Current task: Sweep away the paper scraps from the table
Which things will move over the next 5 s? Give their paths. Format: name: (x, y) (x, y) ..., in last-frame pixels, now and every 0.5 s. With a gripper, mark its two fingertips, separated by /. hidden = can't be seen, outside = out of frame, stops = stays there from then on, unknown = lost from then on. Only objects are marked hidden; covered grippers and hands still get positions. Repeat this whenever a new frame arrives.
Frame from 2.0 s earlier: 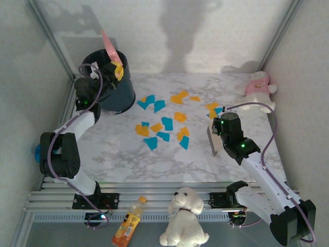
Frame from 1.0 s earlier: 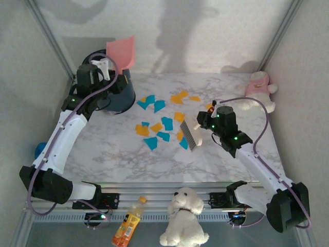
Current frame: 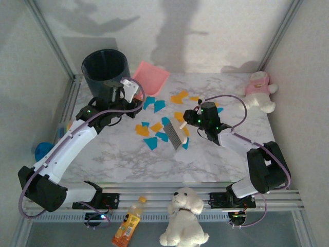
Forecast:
pink dustpan: (149, 81) (158, 93) (166, 104) (168, 122) (168, 132) (167, 136) (167, 139) (166, 143) (165, 146) stops
beige hand brush: (177, 132) (188, 131) (199, 130) (204, 129) (196, 112) (196, 113) (201, 121) (202, 119) (210, 116) (210, 116) (207, 119)
orange paper scrap: (180, 117) (186, 116) (192, 115) (193, 116) (193, 116) (193, 117) (195, 123) (196, 124) stops
blue paper scrap: (167, 123) (178, 123) (189, 123) (189, 124) (189, 124) (189, 124) (193, 132) stops
blue paper scrap: (162, 136) (173, 137) (185, 137) stops
orange paper scrap: (183, 134) (190, 135) (197, 136) (198, 135) (198, 135) (198, 135) (201, 140) stops
blue paper scrap: (184, 143) (192, 144) (199, 145) (199, 145) (199, 145) (199, 145) (203, 150) stops
robot's left gripper: (138, 100)/(142, 102) (143, 106)/(147, 109) (148, 115)/(151, 118) (150, 130)/(153, 134) (149, 138)/(151, 142) (149, 141)/(150, 145) (148, 144)/(150, 148) (148, 146)/(149, 150) (147, 150)/(148, 154) (149, 149)/(150, 152) (150, 148)/(151, 152)
robot's right gripper: (185, 114)/(188, 115) (200, 115)/(204, 116) (206, 113)/(210, 114) (211, 112)/(215, 113) (209, 97)/(212, 99) (209, 95)/(212, 98) (213, 106)/(216, 109) (213, 103)/(216, 105) (212, 98)/(216, 98) (209, 98)/(213, 97) (203, 102)/(207, 101)

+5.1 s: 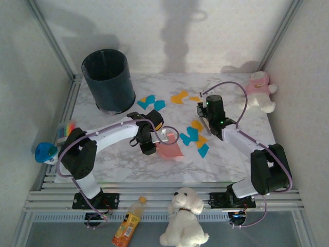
pink dustpan: (167, 145) (170, 143) (171, 141) (172, 140) (173, 140) (171, 141) (169, 142) (167, 144) stops
beige hand brush: (207, 120) (202, 124) (197, 126) (191, 127) (190, 128) (196, 129) (202, 135) (205, 144) (197, 145) (192, 143) (189, 142)
orange paper scrap: (197, 126) (196, 126) (190, 128) (184, 130) (180, 130) (178, 131) (176, 133) (174, 135) (172, 138) stops
blue paper scrap: (192, 133) (191, 134) (189, 136) (184, 138) (181, 138) (179, 139) (178, 140) (176, 143) (175, 145) stops
blue paper scrap: (185, 139) (185, 139) (183, 140) (179, 142) (178, 143) (176, 144) (174, 146) (172, 148) (172, 150) stops
orange paper scrap: (201, 141) (201, 141) (198, 143) (193, 146) (191, 147) (190, 148) (190, 148) (189, 148) (188, 149) (186, 149) (184, 148)
blue paper scrap: (203, 150) (203, 150) (201, 152) (199, 153) (198, 155) (198, 156) (197, 156) (197, 156) (195, 155) (192, 154) (188, 152)
robot's right gripper: (202, 103)/(205, 102) (197, 106)/(201, 106) (192, 109)/(196, 108) (186, 111)/(190, 110) (186, 111)/(189, 110) (190, 111)/(194, 110) (204, 117)/(209, 117) (207, 128)/(212, 129) (203, 126)/(207, 128) (191, 124)/(195, 124) (184, 121)/(188, 121)

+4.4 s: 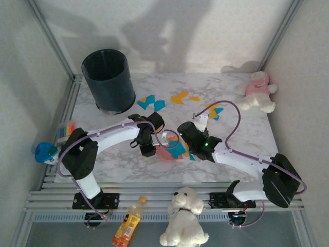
beige hand brush: (192, 144) (190, 142) (187, 141) (184, 139) (184, 137) (185, 134) (190, 135) (199, 139) (193, 139) (187, 140) (184, 138)
blue paper scrap: (173, 152) (171, 150) (169, 149) (167, 148) (167, 148) stops
orange paper scrap: (186, 150) (184, 148) (182, 147) (180, 146) (181, 146) (182, 146) (182, 146) (183, 146) (182, 146) stops
blue paper scrap: (192, 155) (188, 153) (185, 150) (181, 148) (182, 149) (183, 149) (185, 149) (187, 150) (185, 150) stops
robot's right gripper: (194, 125)/(198, 125) (185, 121)/(189, 121) (184, 120)/(188, 121) (182, 121)/(186, 121) (180, 118)/(184, 117) (182, 116)/(187, 116) (187, 115)/(192, 116) (198, 119)/(202, 120) (192, 123)/(197, 124) (186, 122)/(190, 122) (184, 119)/(188, 120)

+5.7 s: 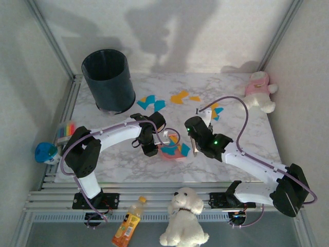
pink dustpan: (170, 146) (170, 146) (170, 146) (170, 146) (170, 146) (171, 146) (171, 142) (170, 132) (168, 116) (169, 103) (166, 86)
beige hand brush: (195, 140) (194, 138) (187, 137) (183, 137) (183, 137) (184, 135) (189, 134) (200, 134) (204, 138) stops
orange paper scrap: (173, 138) (173, 138) (173, 138) (173, 138) (173, 138) (173, 138) (173, 134) (172, 123) (169, 106) (167, 94) (162, 79)
blue paper scrap: (171, 146) (171, 146) (171, 147) (171, 147) (171, 147) (171, 146) (171, 142) (170, 131) (169, 116) (169, 104) (166, 88)
blue paper scrap: (168, 150) (168, 150) (168, 150) (168, 150) (168, 150) (169, 149) (169, 145) (168, 134) (166, 119) (166, 106) (164, 89)
orange paper scrap: (180, 148) (180, 148) (177, 144) (175, 142) (175, 142) (175, 140) (176, 137) (175, 125) (172, 109) (170, 97) (165, 80)
blue paper scrap: (185, 150) (185, 150) (182, 149) (180, 149) (179, 149) (179, 148) (180, 144) (181, 132) (180, 114) (179, 99) (174, 79)
robot's left gripper: (151, 150)/(153, 153) (151, 150)/(153, 153) (151, 150)/(153, 154) (151, 150)/(153, 154) (151, 150)/(153, 154) (151, 149)/(153, 153) (152, 147)/(154, 150) (153, 139)/(155, 142) (154, 126)/(156, 129) (154, 115)/(158, 117) (153, 101)/(157, 103)
robot's right gripper: (195, 120)/(200, 121) (193, 123)/(197, 124) (186, 121)/(190, 122) (183, 121)/(187, 121) (184, 121)/(188, 121) (186, 119)/(190, 120) (192, 116)/(196, 117) (206, 118)/(210, 119) (208, 121)/(212, 122) (207, 122)/(211, 123) (205, 123)/(210, 124)

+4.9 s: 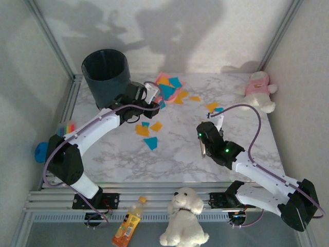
pink dustpan: (167, 89) (163, 74) (150, 64) (133, 56) (121, 49) (118, 49) (116, 50) (113, 50) (109, 50) (106, 50) (108, 46)
orange paper scrap: (163, 81) (159, 67) (144, 58) (129, 52) (118, 46) hidden hidden hidden hidden hidden hidden
blue paper scrap: (167, 91) (163, 76) (150, 65) (134, 57) (120, 50) hidden hidden hidden hidden hidden hidden
blue paper scrap: (164, 92) (161, 77) (147, 66) (131, 59) (119, 52) hidden hidden hidden hidden hidden hidden
orange paper scrap: (166, 82) (161, 68) (146, 58) (130, 52) (119, 46) hidden hidden hidden hidden hidden hidden
blue paper scrap: (175, 82) (170, 65) (155, 53) (137, 45) (122, 39) hidden hidden hidden hidden hidden hidden
robot's left gripper: (155, 105)/(158, 107) (153, 94)/(157, 95) (145, 84)/(148, 84) (132, 77)/(135, 77) (122, 70)/(124, 68) (119, 68)/(120, 66) (119, 67)/(120, 64) (120, 70)/(119, 67) (117, 67)/(116, 63) stops

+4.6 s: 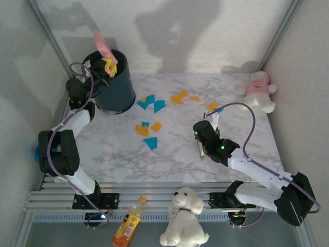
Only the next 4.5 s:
pink dustpan: (105, 50) (109, 46) (114, 50) (120, 65) (117, 75) (116, 78) (116, 80) (122, 84) (132, 89) (141, 94)
beige hand brush: (202, 141) (201, 141) (197, 140) (183, 137) (164, 132) (152, 128) (149, 127) (157, 127) (170, 127) (183, 127)
orange paper scrap: (156, 127) (156, 127) (156, 127) (156, 127) (156, 127) (156, 127) (156, 127) (161, 127) (169, 127) (177, 127)
orange paper scrap: (142, 130) (142, 130) (142, 130) (142, 130) (142, 130) (142, 130) (142, 130) (146, 130) (153, 128) (159, 127)
blue paper scrap: (151, 143) (151, 143) (151, 143) (151, 143) (151, 143) (151, 143) (152, 143) (158, 143) (168, 143) (177, 143)
robot's left gripper: (115, 64)/(112, 61) (115, 65)/(115, 61) (121, 70)/(123, 68) (120, 87)/(124, 87) (113, 96)/(118, 96) (113, 99)/(118, 99) (114, 101)/(118, 101) (114, 102)/(118, 102) (119, 104)/(123, 104) (130, 112)/(134, 113)
robot's right gripper: (202, 124)/(207, 125) (202, 124)/(206, 125) (199, 124)/(203, 125) (188, 119)/(192, 120) (167, 113)/(170, 114) (158, 108)/(161, 109) (154, 107)/(157, 108) (162, 109)/(165, 110) (179, 108)/(183, 109) (189, 108)/(193, 109)

